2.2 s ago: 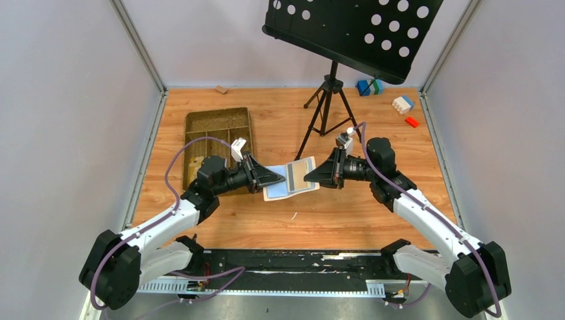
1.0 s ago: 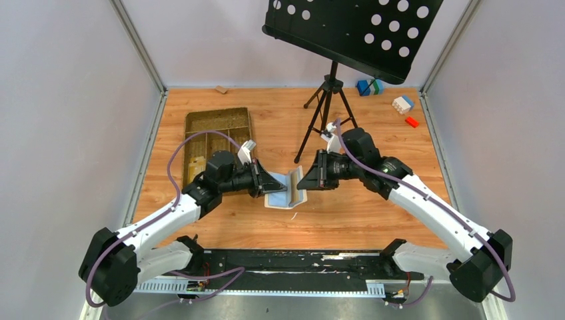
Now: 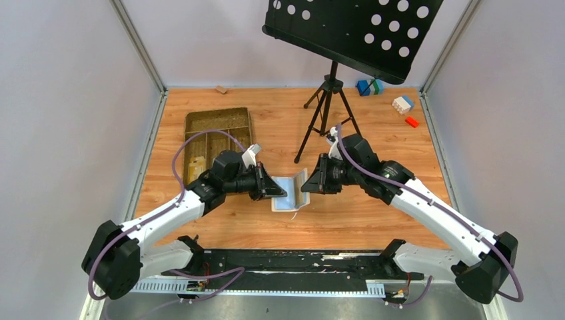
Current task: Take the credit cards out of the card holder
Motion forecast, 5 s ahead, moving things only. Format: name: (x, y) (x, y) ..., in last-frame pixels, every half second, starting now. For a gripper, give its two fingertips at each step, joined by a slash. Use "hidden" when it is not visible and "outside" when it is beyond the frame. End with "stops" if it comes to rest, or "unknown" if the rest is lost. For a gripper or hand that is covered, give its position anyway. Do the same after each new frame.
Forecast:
beige card holder with blue sleeves: (291, 192) (289, 190) (293, 183) (294, 181) (292, 179) (291, 182) (292, 188) (292, 188) (292, 187) (293, 182) (295, 178)
gold credit card with magnetic stripe: (299, 189) (286, 191) (288, 185) (289, 179) (283, 179) (282, 183) (280, 188) (279, 187) (279, 186) (280, 182) (281, 177)
robot's left gripper: (286, 194)/(286, 194) (288, 193)/(288, 193) (286, 188)/(287, 186) (283, 183)/(285, 177) (276, 177)/(276, 171) (277, 181)/(277, 181) (275, 186)/(275, 186) (274, 185)/(274, 185) (273, 183)/(273, 183) (274, 179)/(274, 179) (276, 175)/(276, 175)
robot's right gripper: (303, 189)/(304, 190) (297, 186)/(298, 186) (310, 180)/(311, 181) (308, 176)/(309, 177) (307, 174)/(308, 175) (306, 175)/(307, 176) (312, 180)/(320, 184) (312, 171)/(322, 174) (311, 172)/(331, 179) (318, 167)/(338, 175) (315, 170)/(331, 175)

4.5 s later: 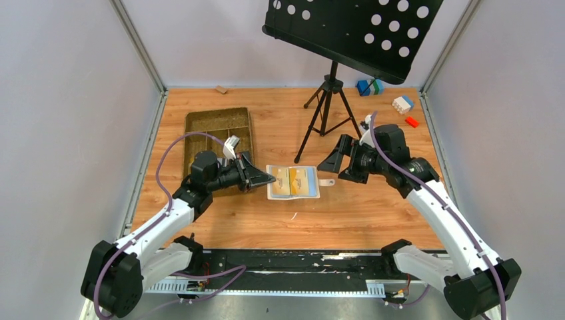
beige card holder with blue sleeves: (293, 182) (295, 178) (296, 175) (297, 172) (297, 170) (296, 171) (296, 171) (298, 171) stops
orange-gold credit card: (299, 181) (301, 176) (302, 174) (303, 171) (305, 169) (304, 170) (303, 169) (304, 167) stops
gold credit card with magnetic stripe: (280, 181) (282, 177) (283, 174) (284, 172) (284, 170) (283, 172) (283, 173) (285, 174) stops
robot's left gripper: (274, 179)/(274, 179) (276, 174)/(276, 174) (276, 173)/(276, 173) (277, 170)/(277, 170) (279, 167)/(279, 167) (278, 169)/(278, 169) (274, 173)/(275, 172) (260, 179)/(269, 173) (290, 173)/(294, 170) (298, 171)/(300, 168) (300, 165)/(300, 165)
robot's right gripper: (319, 167)/(338, 175) (314, 170)/(329, 176) (316, 173)/(332, 179) (316, 175)/(328, 183) (310, 173)/(315, 177) (310, 173)/(310, 173) (309, 172)/(310, 173) (312, 174)/(313, 174) (314, 172)/(314, 173) stops

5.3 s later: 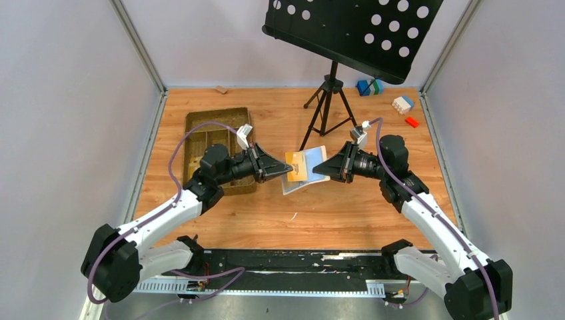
beige card holder with blue sleeves: (305, 171) (314, 174) (317, 178) (319, 180) (322, 181) (321, 180) (319, 176) (315, 169) (310, 156) (307, 152) (305, 150)
orange-gold credit card: (296, 166) (240, 164) (198, 176) (197, 176) (197, 177) (199, 178) (200, 178) (200, 178) hidden hidden hidden
gold credit card with magnetic stripe: (292, 179) (303, 179) (306, 184) (309, 185) (311, 186) (311, 186) (309, 182) (305, 174) (299, 161) (295, 156) (292, 155)
robot's left gripper: (291, 167)/(291, 167) (239, 164)/(239, 164) (195, 172)/(195, 172) (193, 164)/(193, 164) (195, 170)/(195, 170) (195, 173)/(204, 174) (216, 167)/(227, 165) (240, 170)/(249, 167) (263, 177)/(272, 171) (275, 163)/(282, 152) (282, 158)/(286, 148)
robot's right gripper: (313, 169)/(314, 170) (320, 174)/(320, 174) (322, 178)/(323, 178) (324, 180)/(325, 181) (327, 180)/(327, 181) (326, 179)/(327, 179) (323, 176)/(324, 176) (322, 170)/(323, 171) (317, 155)/(318, 156) (316, 150)/(316, 150) (315, 147)/(315, 148)

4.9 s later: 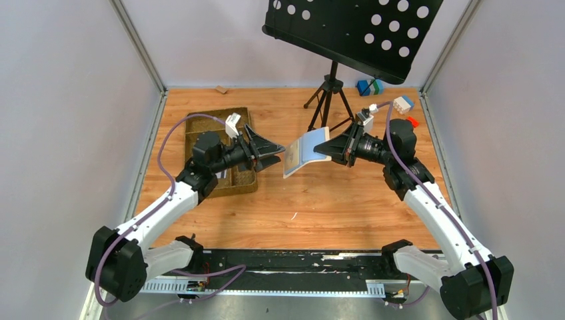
robot's left gripper: (280, 158)/(284, 148) (286, 158)/(289, 148) (286, 162)/(289, 151) (288, 153)/(288, 145) (287, 152)/(287, 149) (288, 156)/(288, 154) (287, 155)/(288, 154) (285, 161)/(286, 160) (289, 151)/(289, 150) (290, 148)/(290, 148) (290, 146)/(290, 146)
robot's right gripper: (315, 148)/(315, 149) (314, 145)/(314, 146) (314, 144)/(314, 145) (314, 148)/(315, 149) (314, 152)/(315, 153) (314, 152)/(319, 160) (324, 144)/(335, 151) (323, 138)/(331, 143) (301, 153)/(304, 155) (299, 154)/(301, 156) (296, 151)/(297, 151)

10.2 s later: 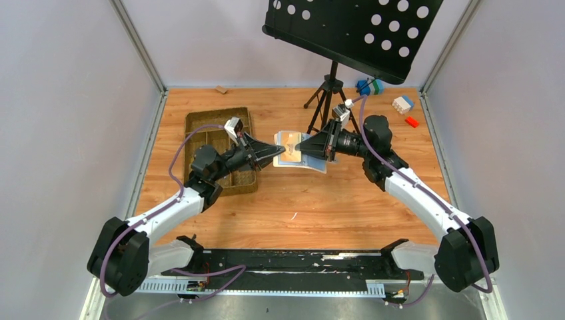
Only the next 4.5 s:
beige card holder with blue sleeves: (300, 151) (298, 153) (295, 162) (293, 176) (292, 197) (291, 207) (286, 203) stops
gold credit card with magnetic stripe: (291, 148) (300, 148) (317, 156) (328, 162) (330, 165) (330, 169) (316, 167) (305, 163) (254, 159) (208, 170)
robot's left gripper: (284, 147)/(284, 147) (284, 147)/(284, 147) (283, 153)/(283, 153) (287, 174)/(287, 174) (282, 193)/(282, 193) (285, 198)/(297, 202) (288, 179)/(299, 176) (301, 164)/(302, 162) (259, 154)/(259, 154) (192, 176)/(192, 176)
robot's right gripper: (297, 145)/(297, 146) (304, 148)/(304, 148) (325, 150)/(325, 151) (335, 162)/(335, 163) (335, 166)/(336, 167) (334, 169)/(335, 169) (321, 167)/(321, 168) (308, 163)/(308, 163) (307, 159)/(316, 169) (309, 164)/(321, 173)

